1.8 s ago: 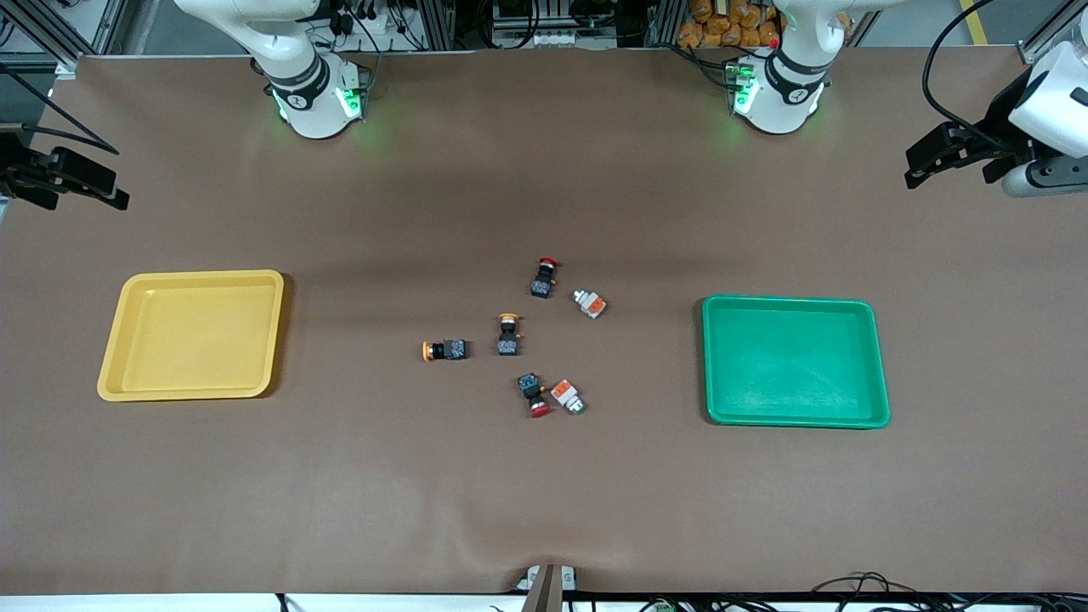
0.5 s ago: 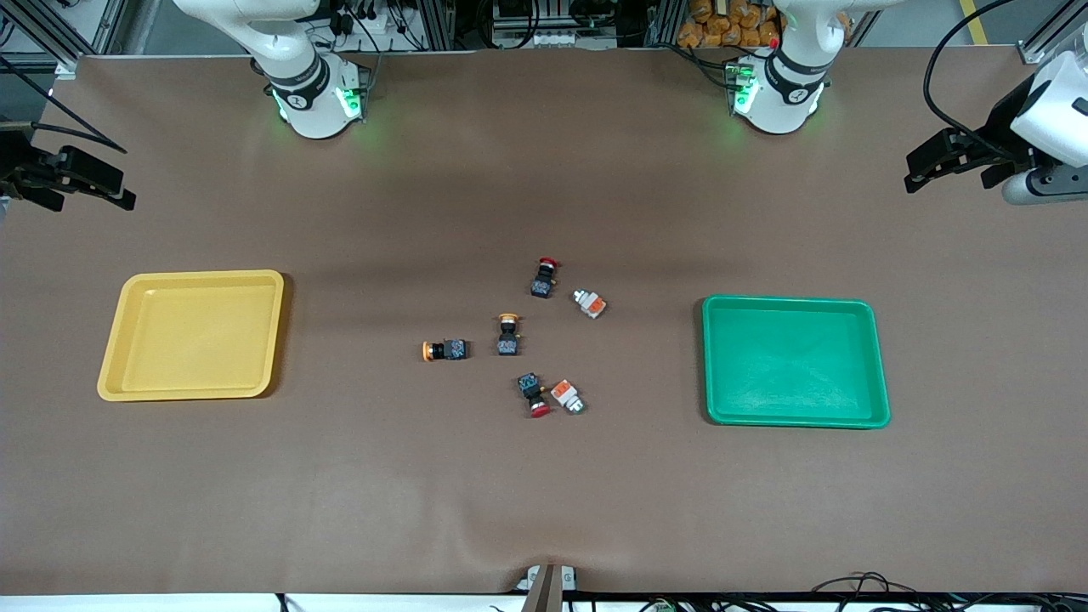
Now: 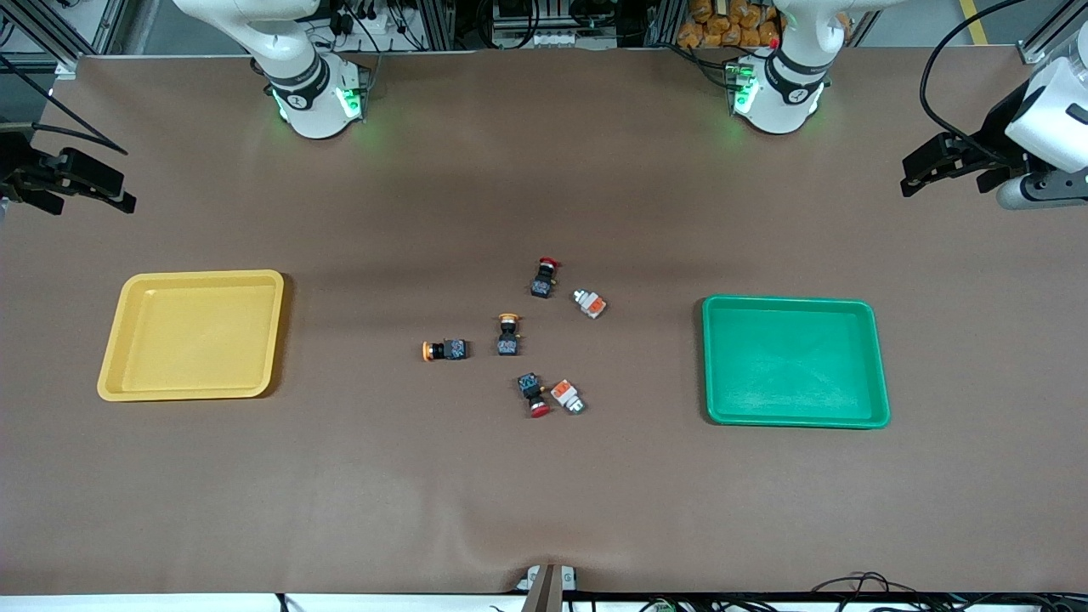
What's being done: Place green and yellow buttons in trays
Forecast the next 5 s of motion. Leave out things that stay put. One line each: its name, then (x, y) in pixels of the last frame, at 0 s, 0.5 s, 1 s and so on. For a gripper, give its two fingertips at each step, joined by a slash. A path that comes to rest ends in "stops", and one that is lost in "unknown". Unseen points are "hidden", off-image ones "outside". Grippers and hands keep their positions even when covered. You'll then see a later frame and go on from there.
robot's left gripper: (906, 193)/(976, 188) (894, 211)/(961, 206) (825, 267)/(883, 251) (720, 332)/(766, 302) (647, 392)/(682, 357) (580, 402)/(616, 372) (568, 407)/(601, 379) (558, 408)/(590, 380) (559, 408)/(590, 380) (561, 405)/(586, 382) (565, 402)/(579, 390)
robot's right gripper: (66, 209)/(132, 207) (66, 211)/(132, 208) (67, 211)/(133, 209) (69, 214)/(135, 212) (104, 239)/(166, 236) (124, 267)/(183, 266) (151, 261)/(206, 276) (206, 257)/(255, 288) (257, 289)/(290, 329) (353, 319)/(373, 365) (402, 348)/(413, 392)

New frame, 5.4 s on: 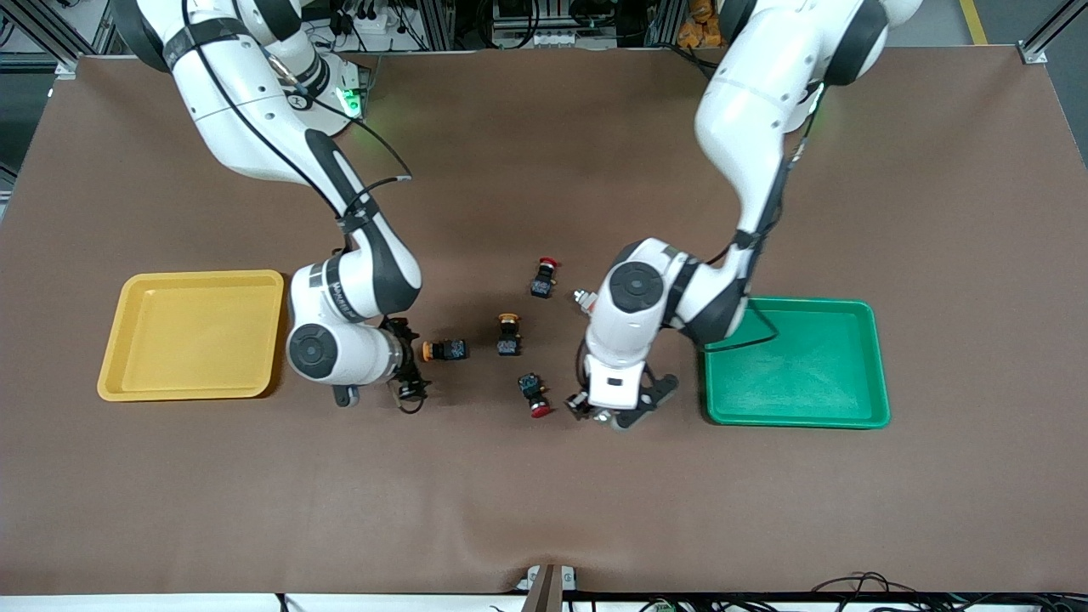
white and orange push button: (592, 410) (708, 386) (823, 362) (821, 362) (821, 362) (821, 362) (821, 362) (821, 362) (821, 362) (821, 362) hidden
black button with yellow cap: (445, 350) (445, 350) (445, 350) (445, 350) (401, 341) (343, 330) (271, 316) (216, 306) (186, 306) (187, 311) (194, 313)
robot's left gripper: (587, 416)/(603, 403) (720, 394)/(740, 384) (811, 366)/(829, 358) (816, 370)/(837, 362) (801, 369)/(843, 352) (691, 350)/(728, 323) (597, 338)/(627, 305) (583, 328)/(609, 295) (574, 318)/(592, 295) (589, 333)/(601, 318) (678, 371)/(692, 357)
robot's right gripper: (416, 338)/(428, 381) (430, 326)/(440, 369) (443, 328)/(453, 367) (449, 339)/(454, 359) (414, 333)/(424, 351) (341, 318)/(356, 334) (264, 304)/(283, 316) (214, 299)/(235, 304) (170, 299)/(190, 300) (186, 314)/(203, 308) (182, 308)/(213, 299)

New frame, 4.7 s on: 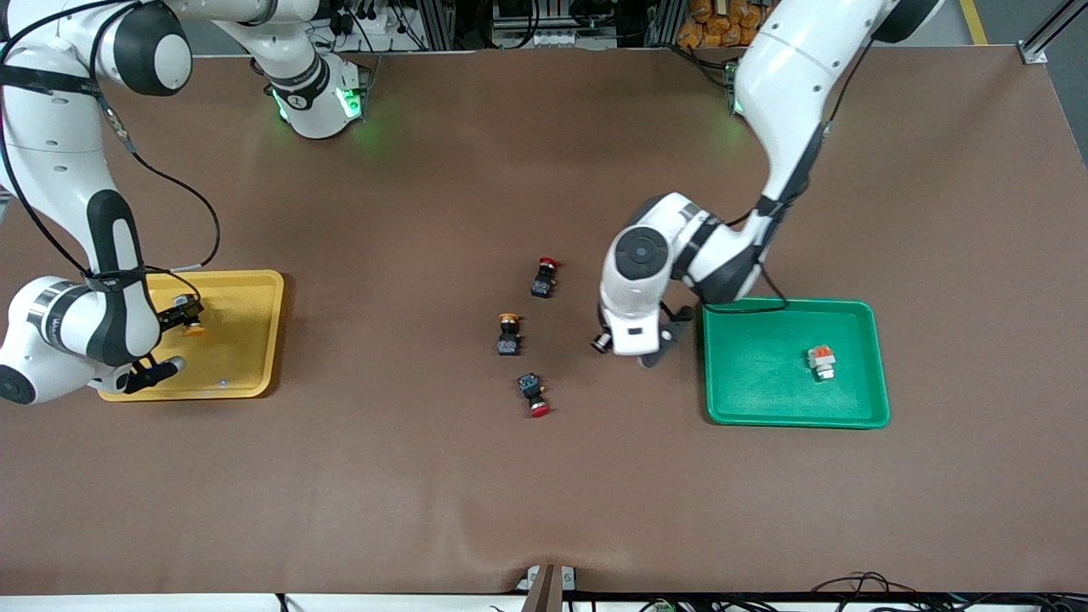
black button with yellow cap: (508, 335) (508, 335) (508, 335) (508, 335) (508, 335) (508, 335) (506, 335) (498, 336) (490, 336) (413, 340) (305, 344)
robot's left gripper: (610, 344)/(622, 328) (710, 380)/(725, 366) (743, 366)/(758, 354) (763, 369)/(792, 344) (797, 372)/(836, 337) (868, 359)/(922, 329) (944, 305)/(1015, 288) (942, 234)/(1016, 222) (929, 230)/(999, 220) stops
robot's right gripper: (183, 313)/(199, 306) (187, 302)/(224, 297) (232, 302)/(274, 306) (291, 312)/(336, 322) (363, 336)/(408, 346) (459, 344)/(501, 355) (474, 336)/(513, 350) (490, 326)/(526, 340) (491, 332)/(507, 338) (416, 331)/(433, 335) (303, 339)/(320, 337)

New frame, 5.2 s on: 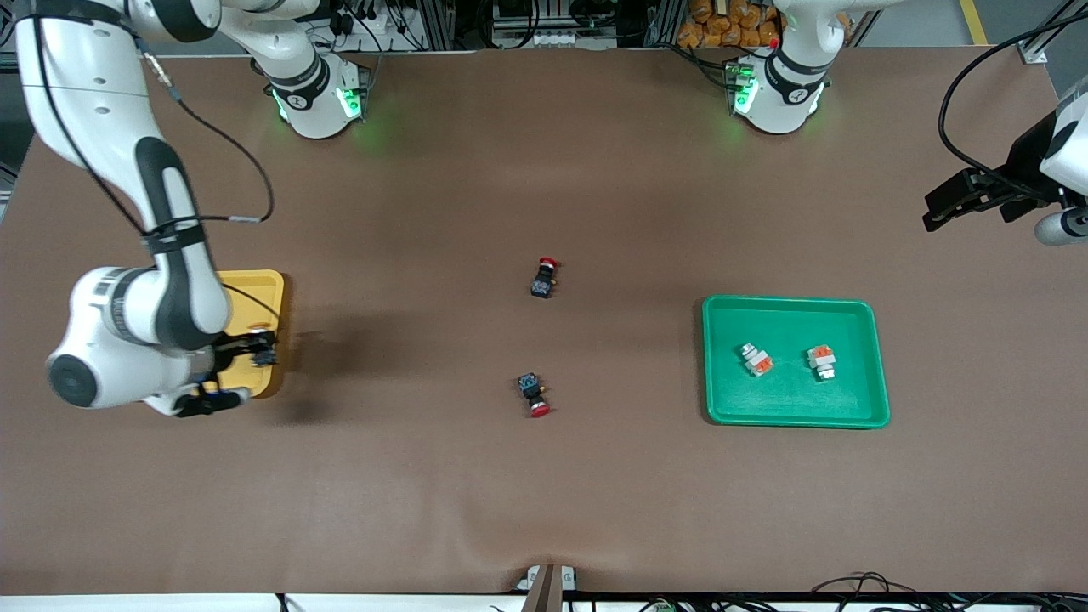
black button with yellow cap: (262, 345) (256, 340) (249, 334) stops
robot's left gripper: (930, 227)/(1000, 217) (931, 223)/(1002, 213) (923, 220)/(995, 211) (925, 218)/(997, 209) (929, 210)/(1002, 201) (926, 208)/(999, 199) (922, 208)/(994, 199) (919, 212)/(992, 203) (918, 213)/(991, 205) (915, 211)/(988, 204) (903, 203)/(976, 197)
robot's right gripper: (260, 340)/(276, 337) (229, 332)/(244, 327) (227, 331)/(253, 322) (205, 358)/(243, 341) (151, 378)/(198, 358) (112, 296)/(168, 295) (94, 221)/(156, 231) (114, 198)/(180, 208) (104, 203)/(169, 211) (96, 203)/(163, 207) (94, 203)/(160, 207)

